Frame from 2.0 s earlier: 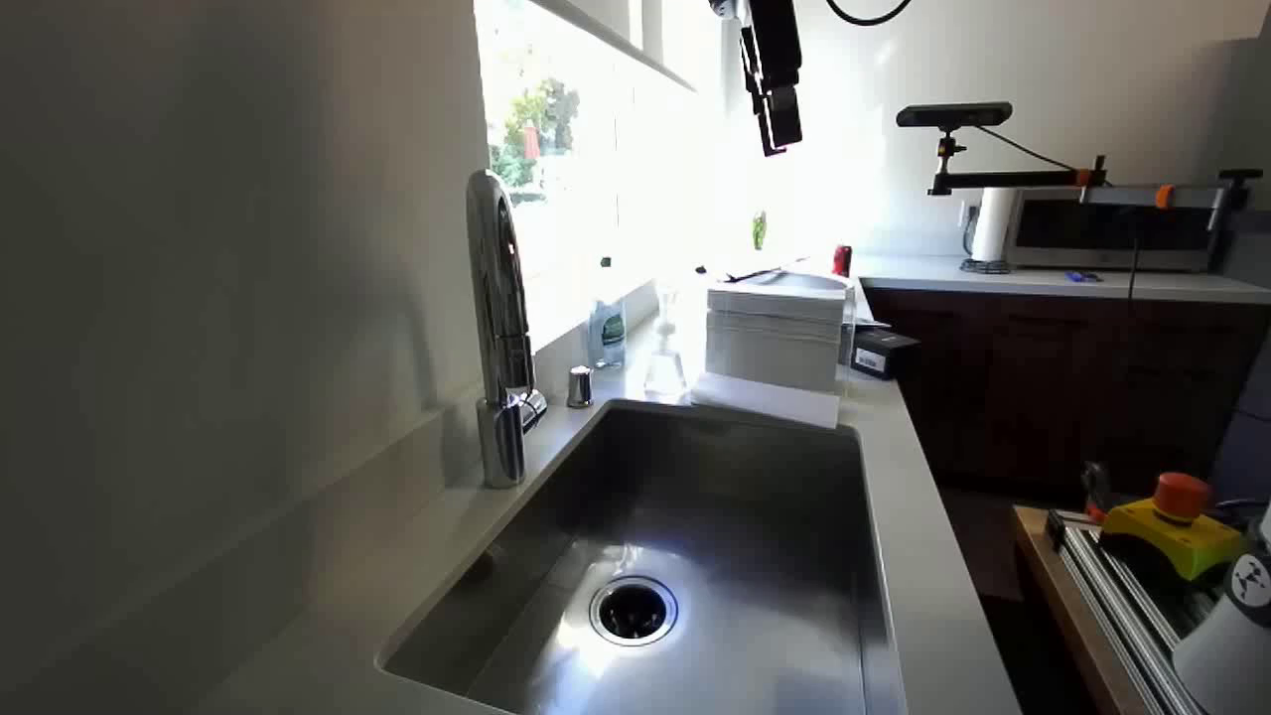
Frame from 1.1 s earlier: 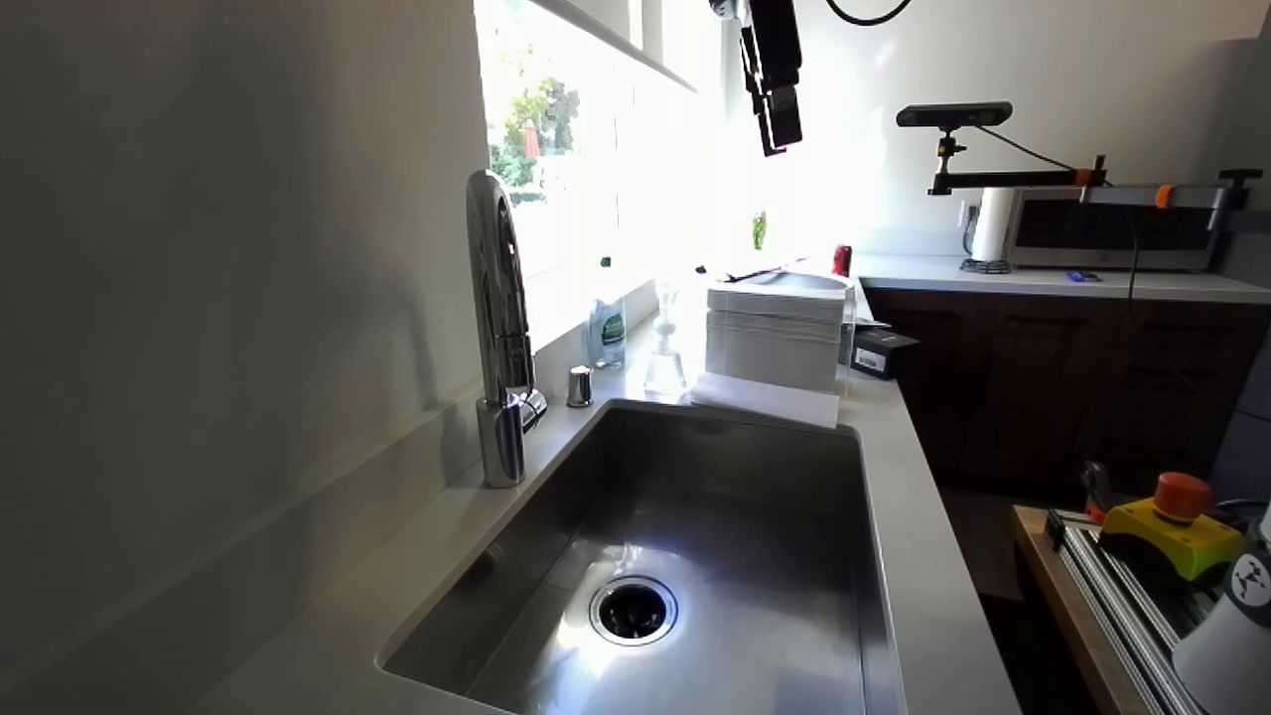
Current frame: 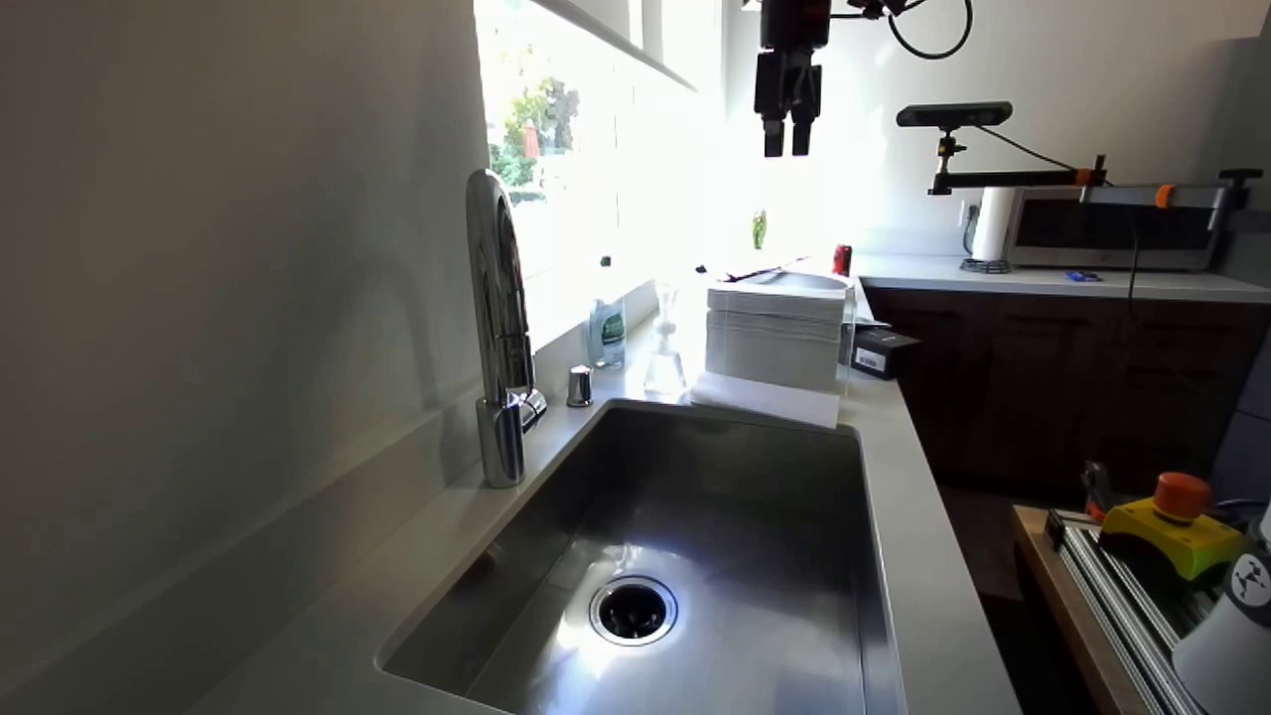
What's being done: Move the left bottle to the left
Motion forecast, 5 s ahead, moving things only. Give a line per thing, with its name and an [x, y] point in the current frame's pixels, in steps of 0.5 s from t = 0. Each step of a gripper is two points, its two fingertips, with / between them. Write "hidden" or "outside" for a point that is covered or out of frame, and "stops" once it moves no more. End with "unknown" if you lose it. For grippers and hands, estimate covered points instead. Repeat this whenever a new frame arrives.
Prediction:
gripper: [801, 156]/[777, 158] [798, 156]/[769, 161] [770, 197]/[730, 206] [763, 220]/[723, 229] [760, 227]/[721, 237] [726, 252]/[687, 259] [700, 269]/[661, 272] [689, 285]/[650, 287] [679, 291]/[641, 292] [666, 297]/[645, 298] [678, 296]/[641, 297]

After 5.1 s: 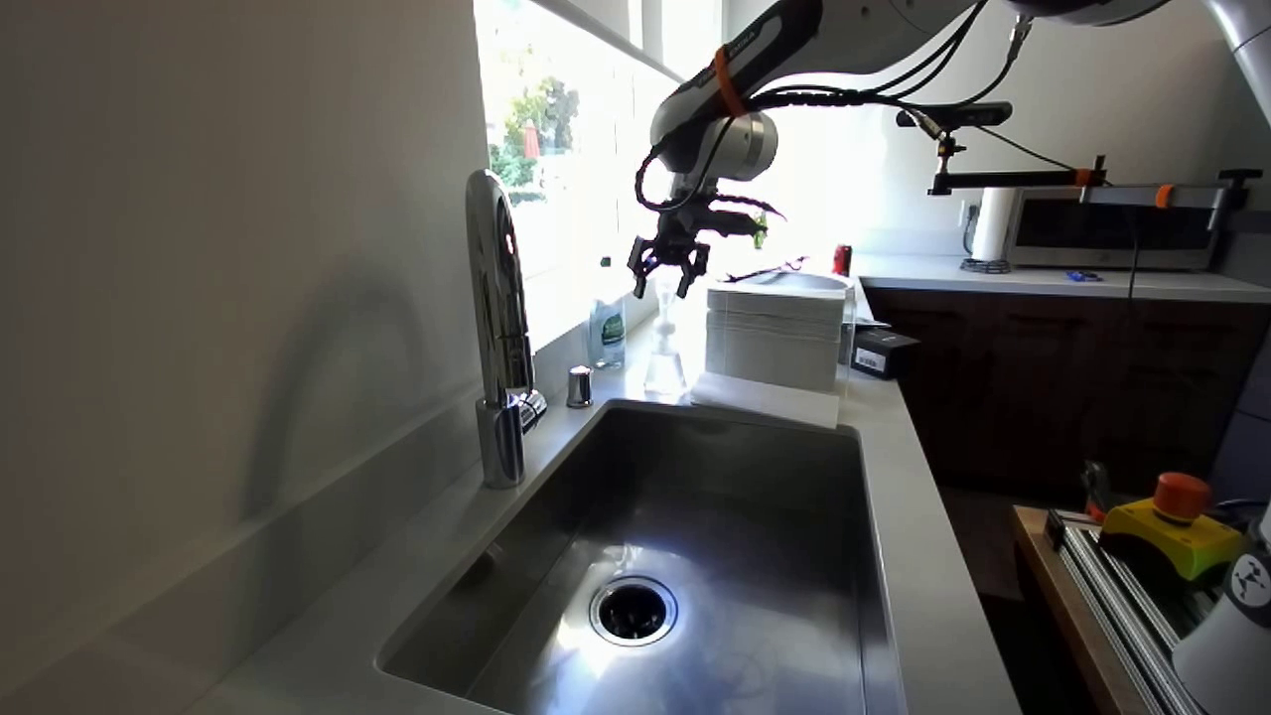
clear soap pump bottle: [663, 353] [663, 353] [660, 352] [657, 350] [653, 348] [632, 337] [612, 328] [599, 332] [586, 336] [579, 345] [572, 353]
gripper: [680, 296]/[641, 297] [674, 304]/[650, 305] [675, 302]/[652, 303] [670, 304]/[657, 304] [663, 297]/[650, 297] [629, 277]/[612, 274] [624, 278]/[607, 275] [603, 281]/[586, 276] [598, 287]/[580, 283] [593, 286]/[574, 281] [581, 297]/[563, 292]

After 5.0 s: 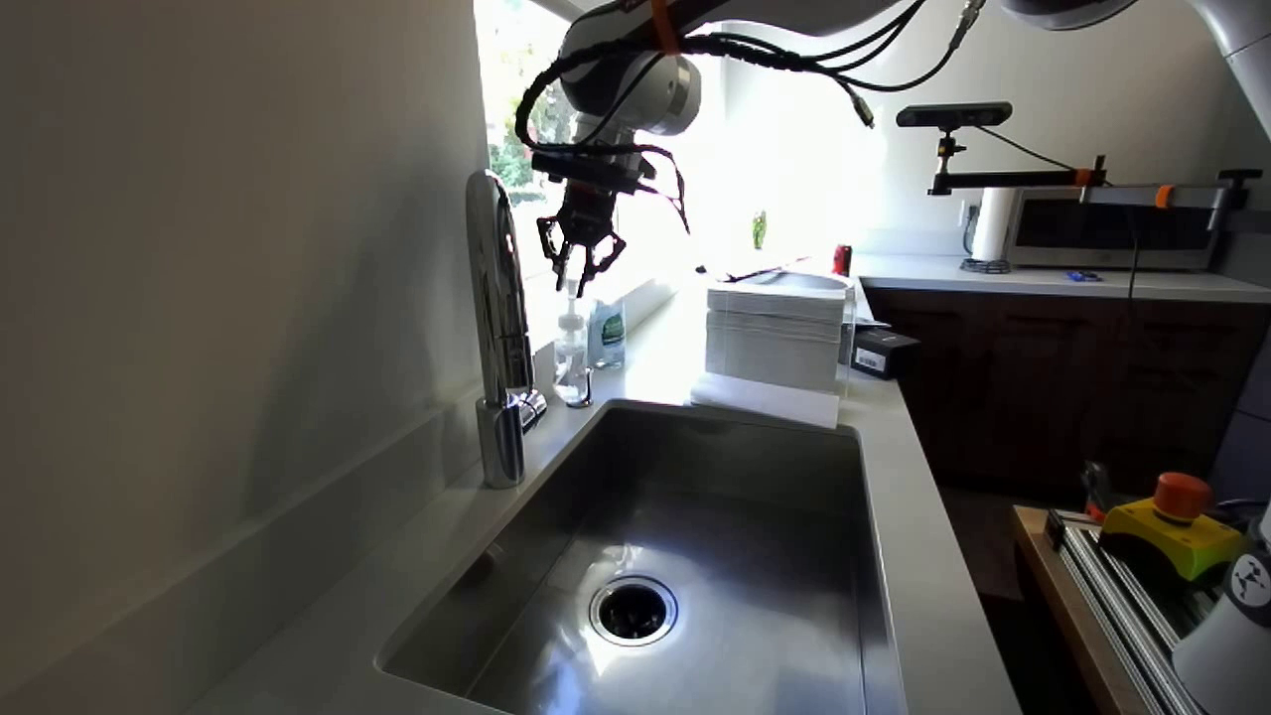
clear soap pump bottle: [572, 353] [563, 365] [559, 371] stops
gripper: [581, 297]/[563, 292] [572, 312]/[555, 307] [566, 318]/[550, 313] [560, 322]/[545, 317] [557, 325]/[543, 320] [555, 327]/[542, 322] [556, 326]/[543, 320] [559, 324]/[539, 316] [567, 311]/[526, 295] [574, 291]/[525, 276] [606, 269]/[550, 261]

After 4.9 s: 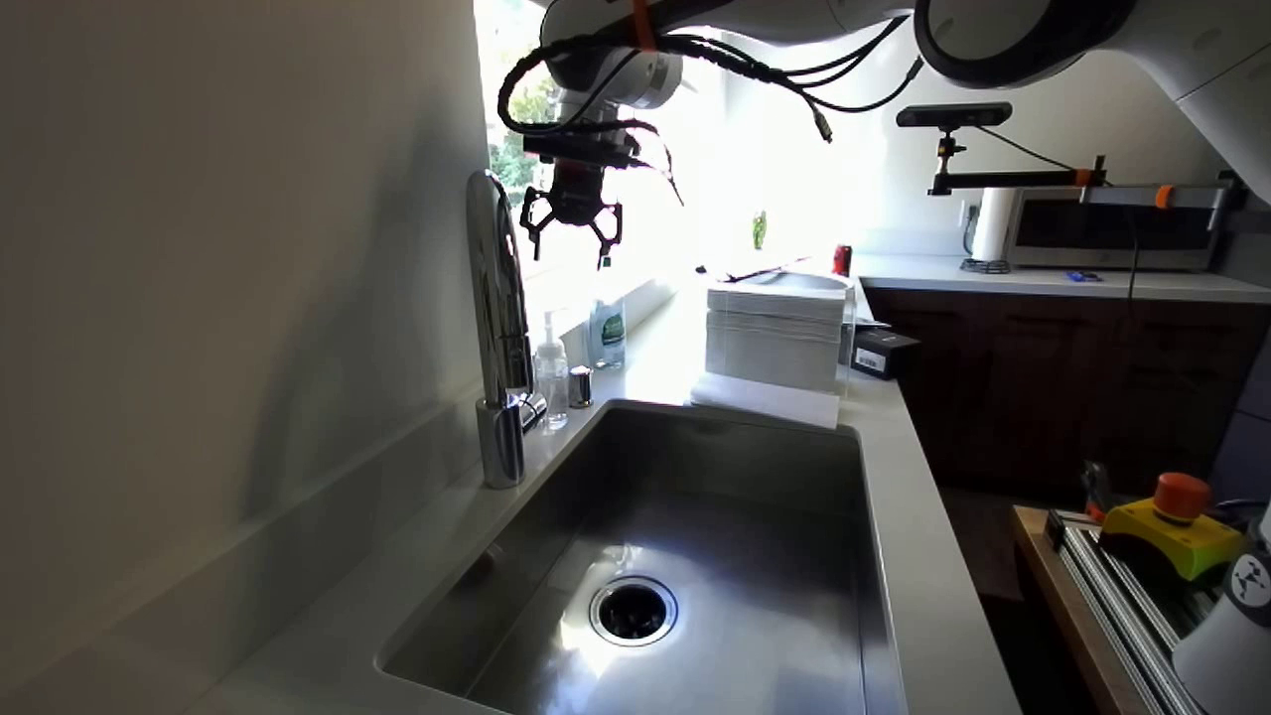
gripper: [598, 270]/[542, 261] [623, 274]/[567, 271] [622, 274]/[567, 273] [628, 273]/[586, 277] [623, 277]/[596, 286] [616, 279]/[599, 289] [600, 283]/[605, 295] [552, 281]/[569, 300] [539, 297]/[560, 316] [544, 305]/[560, 320] [547, 316]/[555, 322]

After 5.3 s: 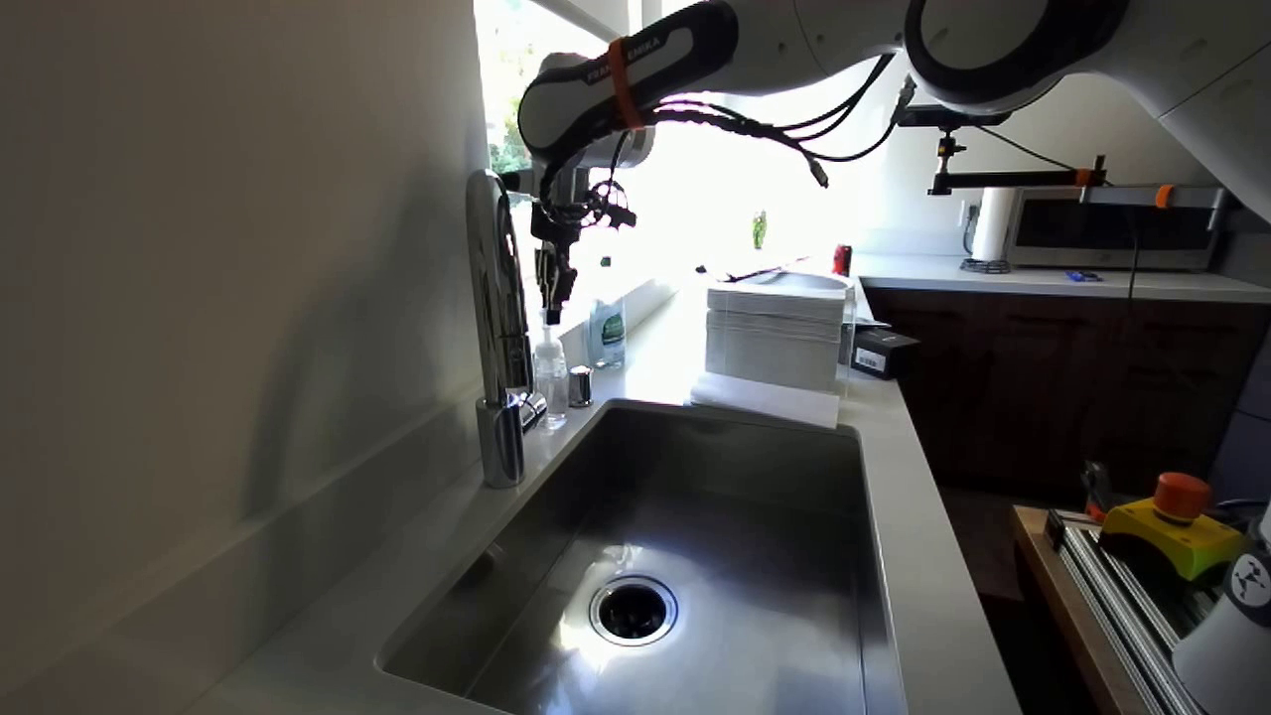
gripper: [550, 316]/[555, 323] [561, 316]/[560, 322] [571, 316]/[566, 323] [573, 316]/[567, 323] [574, 316]/[567, 324] [587, 318]/[579, 324] [592, 318]/[582, 324] [584, 316]/[574, 323] [580, 313]/[562, 325] [580, 297]/[550, 316] [576, 265]/[546, 282]

